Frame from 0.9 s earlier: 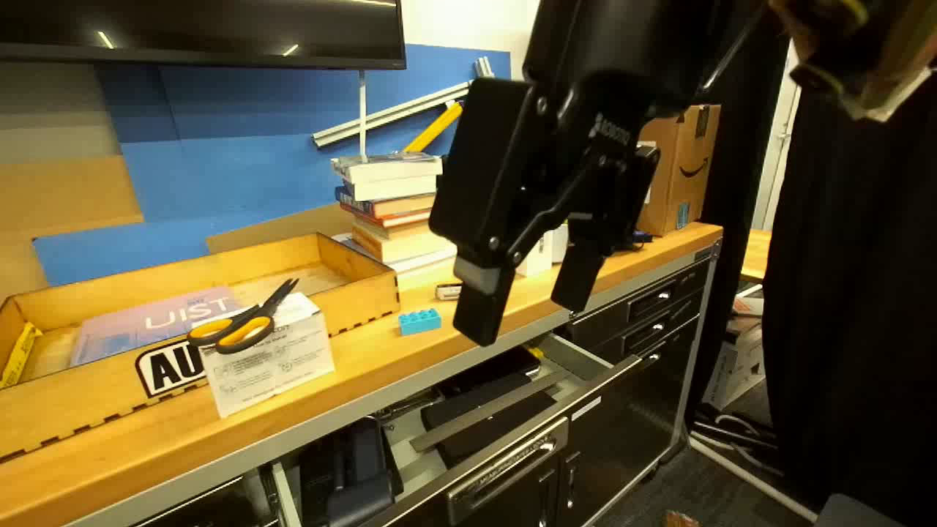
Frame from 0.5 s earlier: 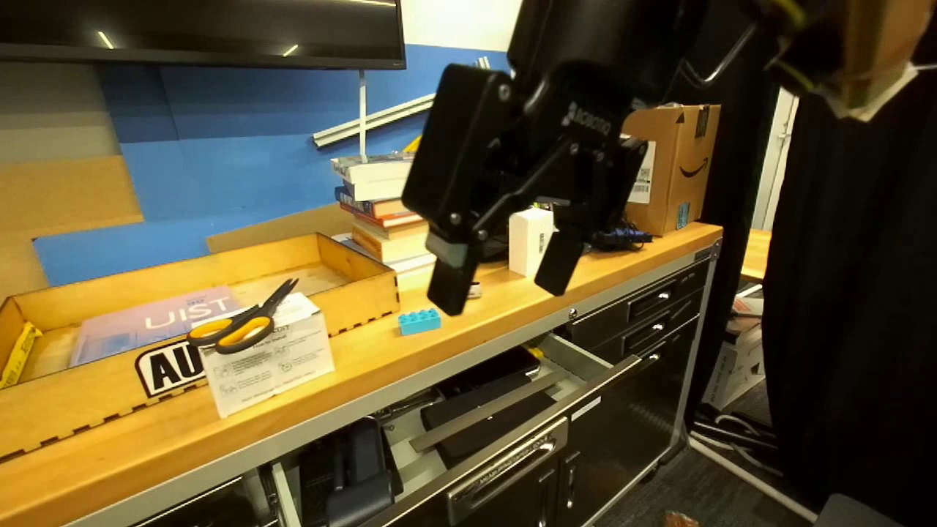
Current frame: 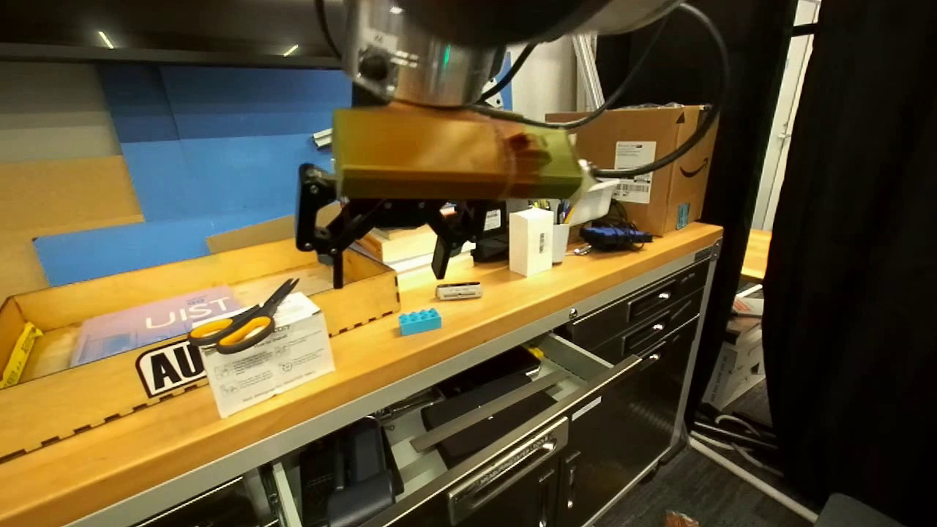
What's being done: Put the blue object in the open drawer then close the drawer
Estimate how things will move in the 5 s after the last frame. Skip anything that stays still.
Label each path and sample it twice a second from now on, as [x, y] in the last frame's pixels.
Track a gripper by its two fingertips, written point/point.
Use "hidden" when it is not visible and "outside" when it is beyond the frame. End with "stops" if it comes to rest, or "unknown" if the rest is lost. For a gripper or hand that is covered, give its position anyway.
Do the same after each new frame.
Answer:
blue toy brick: [419, 321] [419, 321] [419, 321] [419, 321] [420, 320] [424, 319] [431, 332] [443, 396] [431, 423] [421, 466] hidden
gripper: [434, 270]/[341, 278] [430, 259]/[362, 276] [412, 315]/[353, 324] [432, 301]/[377, 306] [450, 304]/[397, 308] [446, 320]/[404, 324] [454, 329]/[411, 332] [470, 392]/[416, 402] [457, 405]/[405, 412] [472, 439]/[404, 448] [514, 480]/[434, 501]

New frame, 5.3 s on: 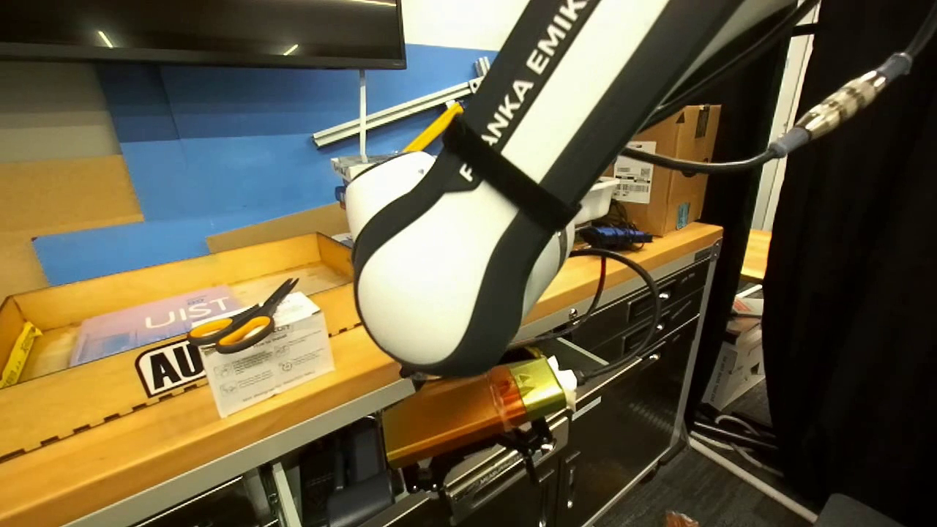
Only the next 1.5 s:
black drawer with metal handle: [460, 436] [450, 434] [426, 427] [416, 420]
gripper: [527, 477]/[452, 506] [498, 474]/[429, 502] [455, 431]/[394, 445] [434, 425]/[372, 435]

